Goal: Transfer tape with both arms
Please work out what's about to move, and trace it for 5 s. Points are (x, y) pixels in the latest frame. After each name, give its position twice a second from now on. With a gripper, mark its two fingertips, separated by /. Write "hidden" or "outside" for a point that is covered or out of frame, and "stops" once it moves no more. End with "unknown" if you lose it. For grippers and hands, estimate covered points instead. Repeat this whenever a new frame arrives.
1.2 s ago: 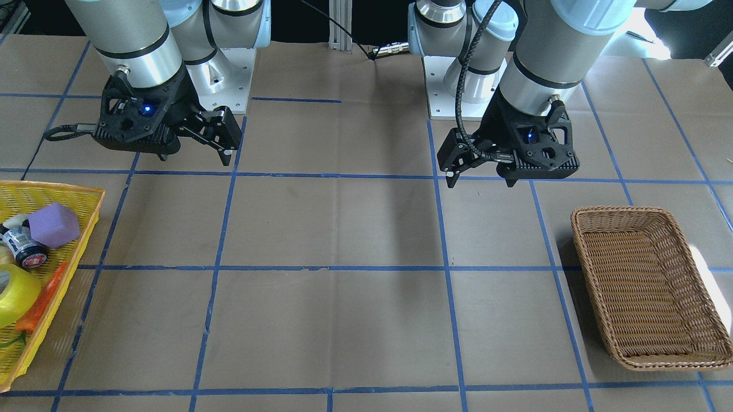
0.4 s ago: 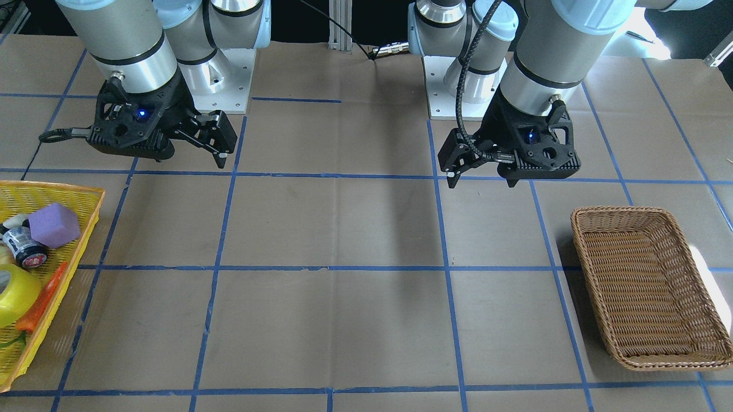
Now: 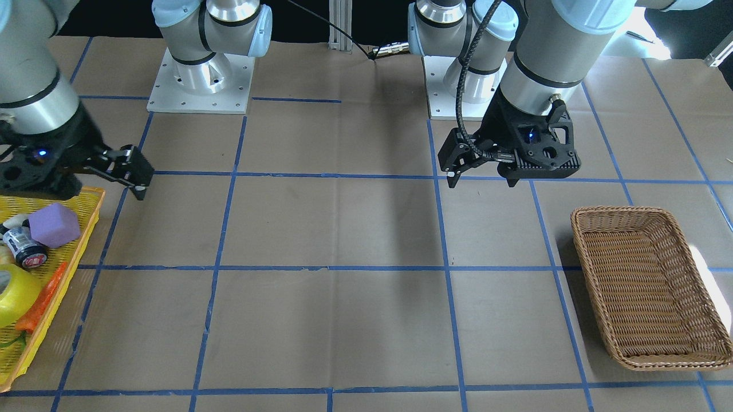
yellow tape roll: (8, 295) (8, 295) (8, 295) (8, 295) (9, 294) (16, 288) (22, 282) (52, 274) (155, 260) (258, 246) (331, 236)
robot's right gripper: (141, 196)/(81, 192) (38, 257)/outside outside (1, 287)/outside (25, 285)/outside (20, 286)/(5, 289) (10, 277)/outside (69, 256)/(58, 258) (218, 236)/(208, 237) (333, 209)/(324, 208) (340, 218)/(301, 215)

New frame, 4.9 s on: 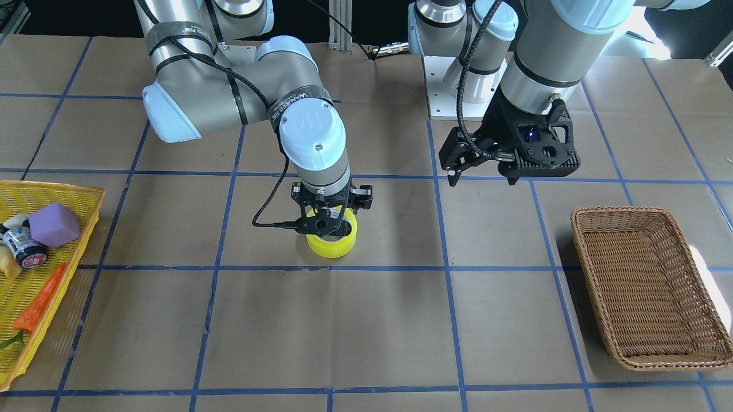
yellow tape roll: (331, 236) (331, 235) (331, 234) (331, 232) (329, 230) (342, 231) (487, 274) (627, 280) (643, 300) stops
robot's left gripper: (506, 181)/(453, 182) (495, 189)/(444, 190) (414, 229)/(369, 229) (371, 233)/(333, 232) (363, 233)/(336, 230) (374, 238)/(364, 237) (504, 279)/(492, 279) (653, 292)/(642, 289) (672, 289)/(649, 283) (602, 247)/(551, 243) (520, 191)/(466, 193)
robot's right gripper: (351, 210)/(321, 208) (270, 230)/(222, 226) (169, 194)/(112, 188) (164, 182)/(105, 177) (165, 182)/(106, 177) (165, 181)/(107, 176) (166, 180)/(107, 176) (166, 180)/(107, 176) (167, 180)/(108, 176) (166, 178)/(107, 174) (175, 172)/(115, 168)

